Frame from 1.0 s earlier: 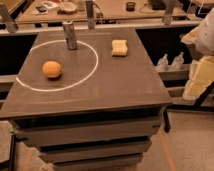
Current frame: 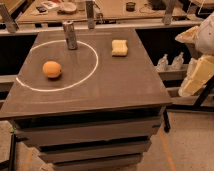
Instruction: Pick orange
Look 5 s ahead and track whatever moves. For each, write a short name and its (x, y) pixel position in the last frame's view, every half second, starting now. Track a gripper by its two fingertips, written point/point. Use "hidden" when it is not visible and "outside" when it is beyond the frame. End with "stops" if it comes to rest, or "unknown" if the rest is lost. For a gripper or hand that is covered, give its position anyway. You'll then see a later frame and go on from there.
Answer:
robot gripper: (176, 38)/(182, 94) (156, 42)/(160, 93) (140, 42)/(141, 89) (126, 41)/(127, 85) (108, 41)/(106, 80) (93, 42)/(92, 79) (81, 44)/(81, 78) (72, 46)/(73, 79) (64, 48)/(66, 79) (60, 50)/(63, 80) (56, 51)/(60, 81)

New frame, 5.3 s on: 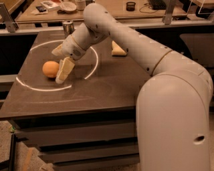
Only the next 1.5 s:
orange: (52, 69) (52, 68) (53, 66) (53, 65)
robot gripper: (53, 52)/(59, 81) (52, 54)/(57, 78) (51, 56)/(55, 75) (51, 58)/(53, 72)

